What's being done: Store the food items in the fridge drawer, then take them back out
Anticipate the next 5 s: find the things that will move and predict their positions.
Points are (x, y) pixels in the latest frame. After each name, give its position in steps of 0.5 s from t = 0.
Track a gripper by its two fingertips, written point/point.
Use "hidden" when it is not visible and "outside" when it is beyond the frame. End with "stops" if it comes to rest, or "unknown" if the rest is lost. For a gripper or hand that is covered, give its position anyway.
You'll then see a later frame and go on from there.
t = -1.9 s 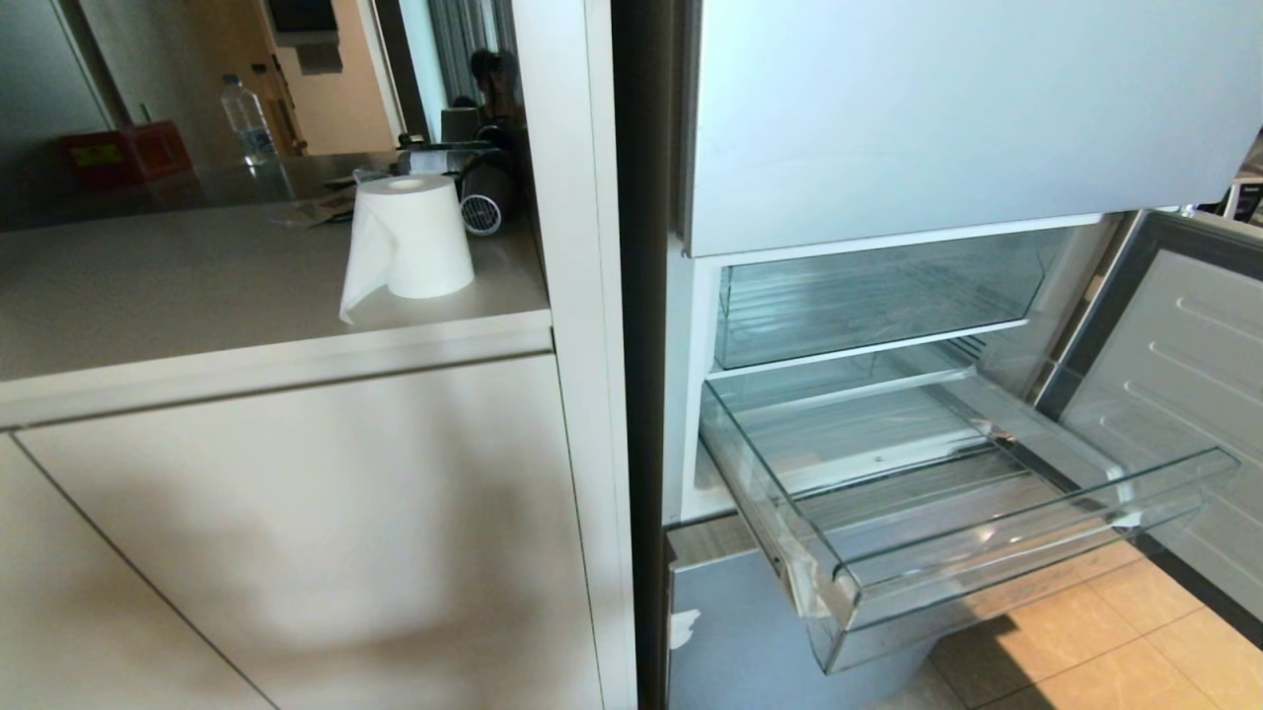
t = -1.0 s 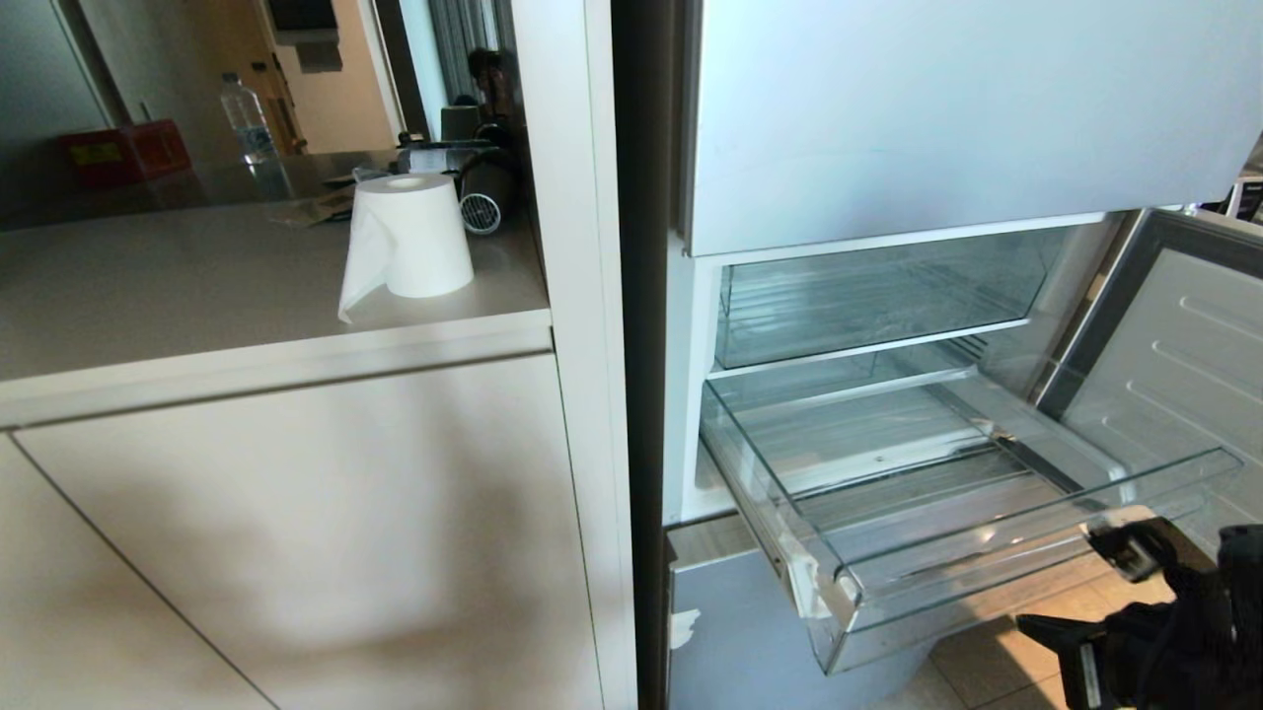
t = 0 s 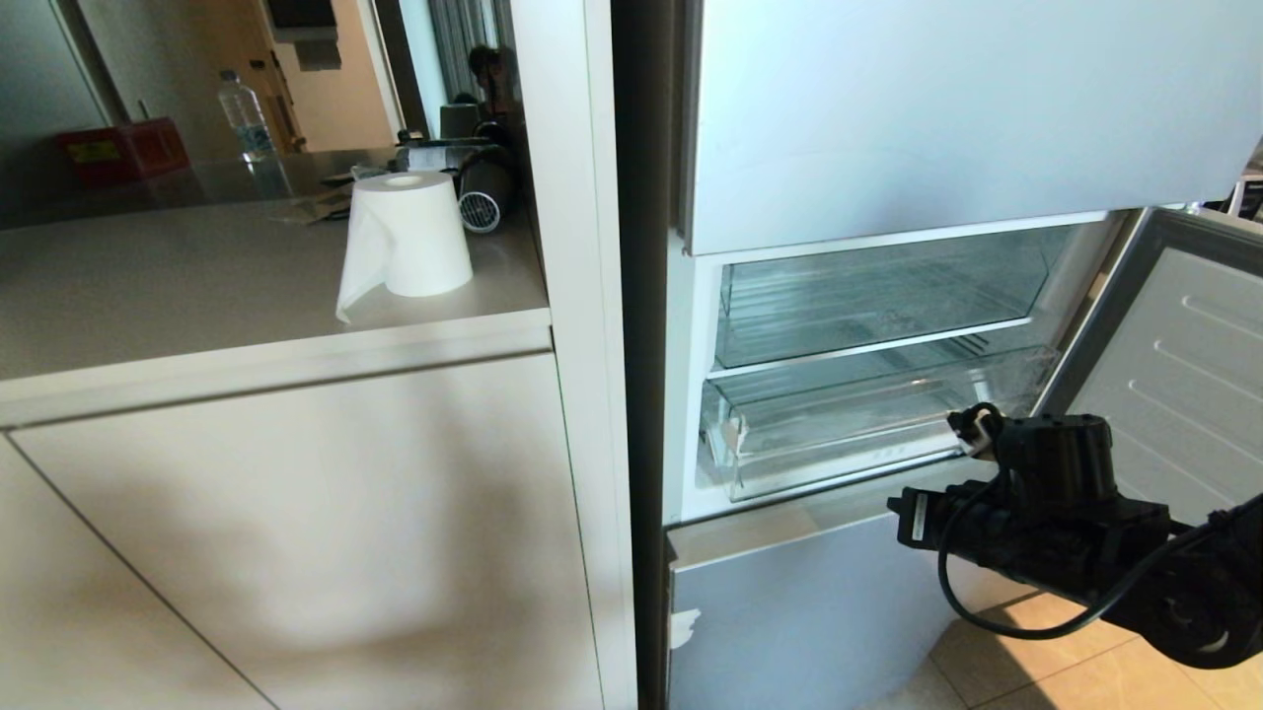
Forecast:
clear plastic fridge drawer: (870, 412) (864, 407) (858, 402) (858, 402) (858, 402) (858, 402) (858, 402) (785, 397) (701, 390) (619, 386) (545, 392)
silver fridge door with white lining: (1208, 416) (1208, 416) (1208, 416) (1208, 416) (1208, 416) (1208, 416) (1208, 416) (1158, 405) (1101, 391) (1042, 377) (975, 357)
robot's right gripper: (890, 499)/(892, 499) (851, 462)/(853, 462) (820, 441)/(821, 441) (815, 435)/(816, 436) (861, 460)/(862, 460) (1168, 558)/(1171, 558) outside outside stops

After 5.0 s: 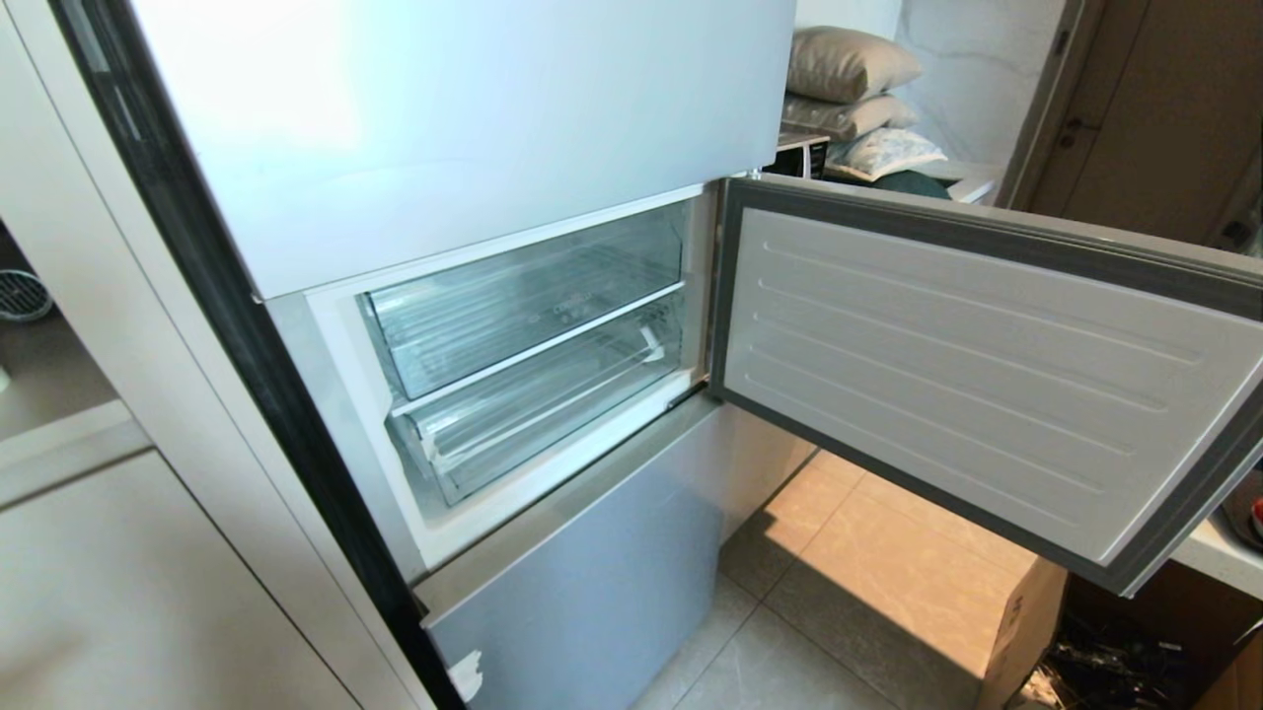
silver fridge door with white lining: (975, 357) (975, 357) (975, 357) (975, 357) (976, 365) (980, 384) (952, 420) (888, 461) (763, 469) (686, 469) (555, 423)
robot's right gripper: outside outside outside outside outside outside outside outside (987, 341)/(988, 342) (750, 338)/(752, 338) (595, 348)/(596, 347)

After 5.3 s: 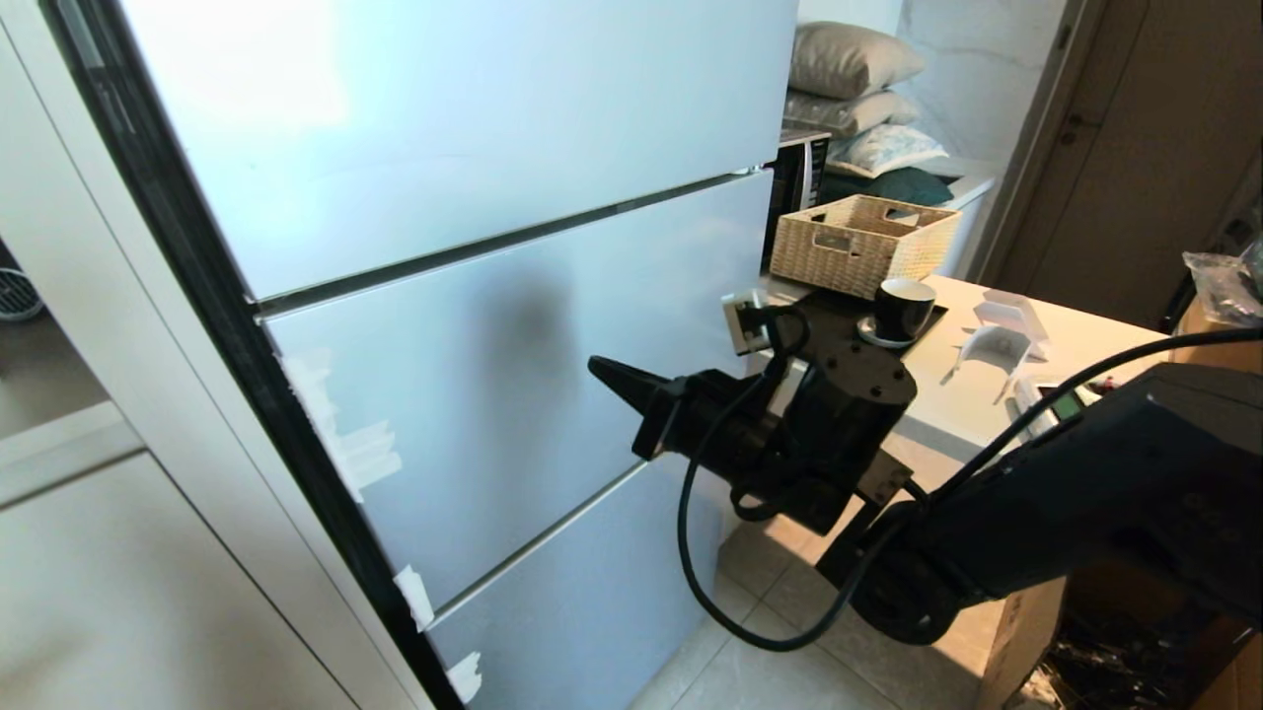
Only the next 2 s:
robot's right gripper: (589, 366)/(590, 366) (670, 397)/(672, 397) (1054, 479)/(1056, 478) outside outside

